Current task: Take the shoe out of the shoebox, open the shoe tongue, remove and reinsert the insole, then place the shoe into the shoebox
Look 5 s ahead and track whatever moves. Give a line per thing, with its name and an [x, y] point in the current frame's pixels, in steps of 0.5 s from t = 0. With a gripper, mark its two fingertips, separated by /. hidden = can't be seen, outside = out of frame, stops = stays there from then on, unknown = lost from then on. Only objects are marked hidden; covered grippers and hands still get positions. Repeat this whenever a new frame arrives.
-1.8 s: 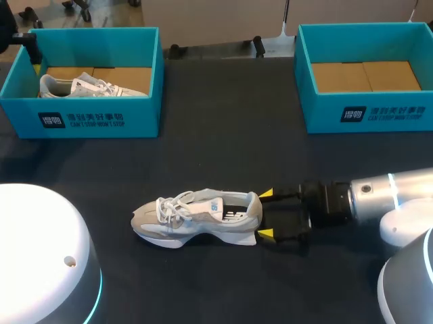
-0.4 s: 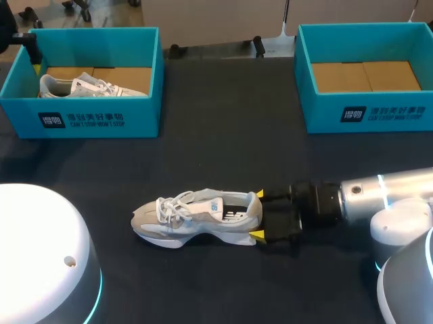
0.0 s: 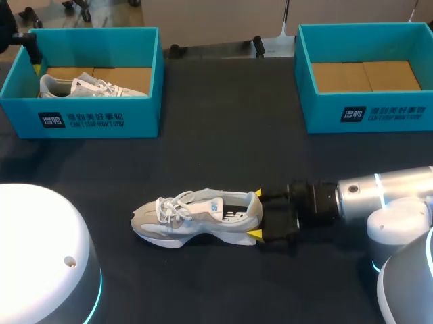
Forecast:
robot's left gripper: [36, 72]/outside [36, 72]/outside [36, 72]/outside [36, 72]/outside [36, 72]/outside [36, 72]/outside [36, 72]/outside [54, 79]/[17, 85] [61, 84]/[24, 96] [81, 102]/[54, 124] [83, 110]/[72, 136]
robot's right gripper: [248, 234]/[248, 203] [245, 236]/[246, 205] [242, 235]/[243, 204] [239, 236]/[240, 205] [237, 236]/[237, 205] [233, 234]/[233, 206] stops

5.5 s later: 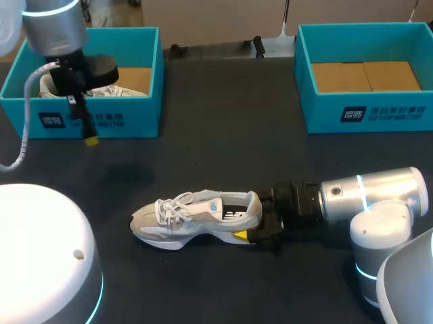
robot's left gripper: [84, 119]/[93, 143] [110, 141]/[133, 160] [109, 146]/[139, 159] [134, 169]/[173, 174] [147, 176]/[185, 184] [176, 181]/[214, 189] [189, 196]/[227, 203] [189, 201]/[225, 209] [187, 204]/[221, 214] [180, 203]/[214, 215] [179, 204]/[209, 214]

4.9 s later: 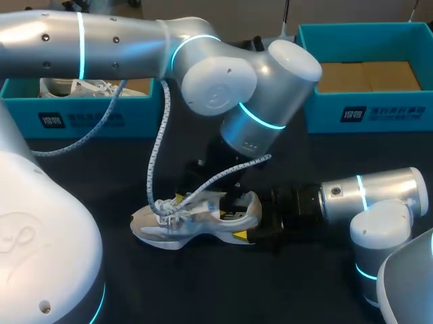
robot's left gripper: [179, 203]/[211, 215] [179, 203]/[201, 210] [183, 202]/[191, 204] [174, 201]/[175, 201] [142, 211]/[144, 211] [138, 219]/[148, 218] [119, 215]/[156, 214] [120, 196]/[156, 199] [130, 163]/[163, 174] [161, 155]/[165, 160] [177, 152]/[178, 152]

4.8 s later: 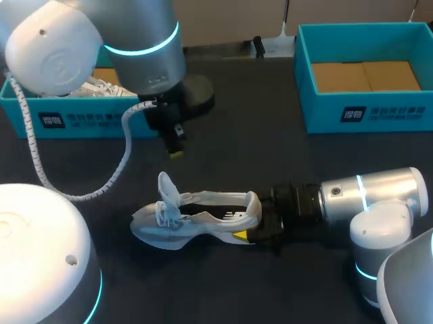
robot's left gripper: [176, 154]/[176, 155] [179, 154]/[179, 155] [197, 184]/[197, 185] [207, 198]/[207, 198] [216, 200]/[216, 201] [221, 198]/[221, 199] [223, 202]/[223, 203] [224, 204]/[224, 204] [226, 212]/[226, 212] [228, 218]/[228, 219] [216, 223]/[216, 224]

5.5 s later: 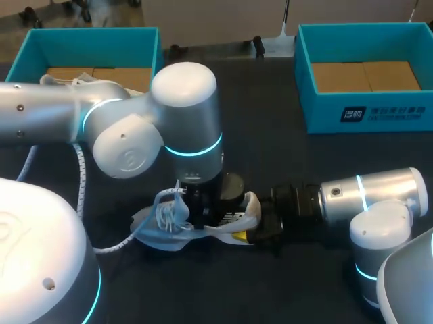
black and blue insole: [199, 219] [199, 220] [200, 218] [200, 216] [200, 212] [200, 210] [202, 207] [204, 205] [213, 204] stops
robot's left gripper: [207, 226]/[207, 232] [206, 221]/[205, 235] [206, 223]/[206, 227] [208, 217]/[208, 217] [206, 209]/[206, 209] [202, 204]/[202, 205] [195, 200]/[195, 201] [201, 202]/[201, 202] [219, 193]/[221, 203] [220, 184]/[223, 206] [227, 192]/[229, 210]

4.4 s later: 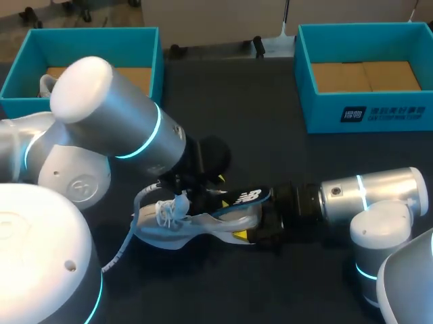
black and blue insole: [215, 205] [215, 205] [215, 204] [214, 202] [215, 203] [215, 204] [215, 204] [215, 203] [215, 201] [216, 196] [219, 199]
robot's left gripper: [220, 184]/[224, 205] [225, 191]/[227, 210] [233, 194]/[235, 208] [235, 200]/[236, 201] [229, 198]/[233, 214] [232, 201]/[236, 216] [233, 201]/[237, 214] [232, 203]/[234, 210] [233, 203]/[233, 205] [235, 197]/[235, 199] [235, 192]/[241, 207]

